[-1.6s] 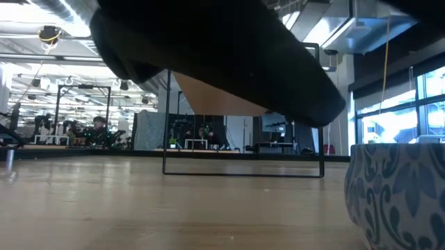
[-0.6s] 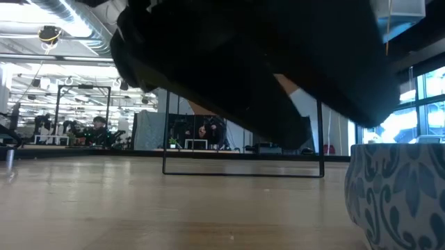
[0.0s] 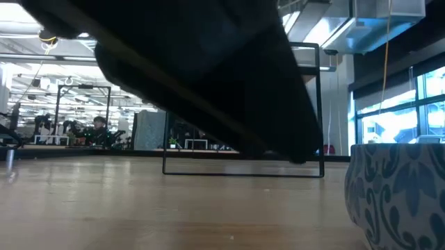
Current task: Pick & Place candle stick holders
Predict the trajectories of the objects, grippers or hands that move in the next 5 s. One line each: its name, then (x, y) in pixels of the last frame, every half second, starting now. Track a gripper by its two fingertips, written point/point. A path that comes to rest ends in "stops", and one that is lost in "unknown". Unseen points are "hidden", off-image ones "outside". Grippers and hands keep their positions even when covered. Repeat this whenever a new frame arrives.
blue and white patterned ceramic candle holder: (423, 200) (423, 200) (423, 200) (425, 197) (427, 193) (429, 190) (440, 160) (369, 65) (301, 111) (256, 174) (244, 194)
robot's left gripper: (252, 143)/(285, 139) (284, 131)/(330, 118) (302, 233)/outside (325, 246)/outside (342, 245)/outside outside outside (115, 194)/(113, 214) (46, 159)/(40, 175) (60, 138)/(57, 153) (71, 92)/(71, 98)
robot's right gripper: outside outside outside/(424, 200) outside/(415, 197) outside/(389, 201) outside/(390, 205) outside/(409, 204) (363, 90)/(354, 109) (251, 86)/(291, 103) (257, 232)/(295, 204) outside/(345, 216)

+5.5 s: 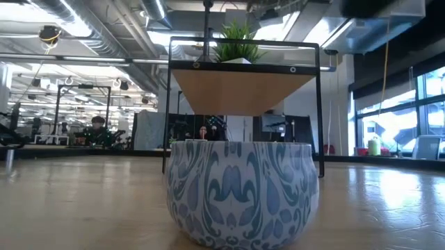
blue and white patterned ceramic candle holder: (242, 194) (242, 194) (242, 194) (242, 194) (242, 194) (242, 194) (242, 194) (242, 194) (242, 194) (265, 164) (273, 24)
robot's right gripper: outside/(339, 14) (287, 2)/(374, 55) (227, 47)/(307, 80) (226, 63)/(303, 94) (237, 99)/(311, 121) (249, 127)/(323, 142) (255, 127)/(314, 139) (260, 136)/(303, 144) (263, 152)/(302, 158) (304, 157)/(305, 157) (311, 56)/(311, 56)

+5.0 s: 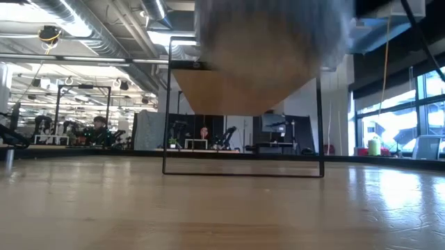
blue and white patterned ceramic candle holder: (273, 24) hidden hidden hidden hidden hidden (305, 15) (299, 31) (283, 43) (278, 47) (280, 54)
robot's right gripper: (311, 56)/(311, 56) outside outside outside outside outside outside (292, 35)/(292, 35) (275, 44)/(275, 44) (271, 48)/(271, 48) (270, 56)/(270, 56)

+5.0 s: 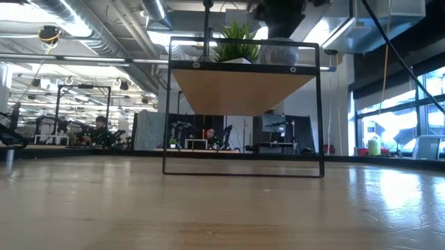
blue and white patterned ceramic candle holder: (280, 54) (280, 53) (280, 57) (282, 61) stops
robot's right gripper: (270, 56)/(270, 56) (271, 56)/(271, 56) (270, 57)/(270, 57) (273, 65)/(273, 65) (277, 65)/(277, 65) (276, 66)/(275, 66) (276, 66)/(275, 66) (277, 66)/(274, 66) (271, 54)/(266, 54) outside outside

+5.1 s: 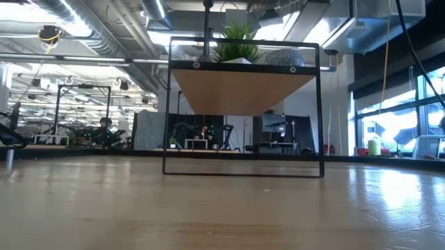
robot's left gripper: outside outside outside outside outside outside outside outside (109, 2)/(109, 2) (116, 4)/(116, 3) (127, 10)/(127, 10)
robot's right gripper: outside outside outside outside outside outside outside outside outside (312, 9)/(312, 9) (331, 36)/(331, 36)

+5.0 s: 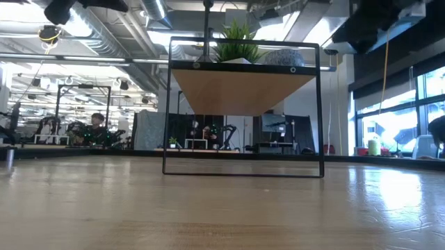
robot's left gripper: (127, 10)/(127, 10) (143, 20)/(143, 20) (178, 18)/(178, 18) (174, 31)/(174, 31) (156, 12)/(156, 12) (152, 16)/(152, 16) (152, 14)/(152, 14) (143, 14)/(143, 14) outside outside outside
robot's right gripper: (331, 36)/(331, 36) (352, 49)/(352, 49) (357, 60)/(357, 60) (351, 71)/(351, 71) (337, 94)/(337, 94) (338, 113)/(338, 113) stops

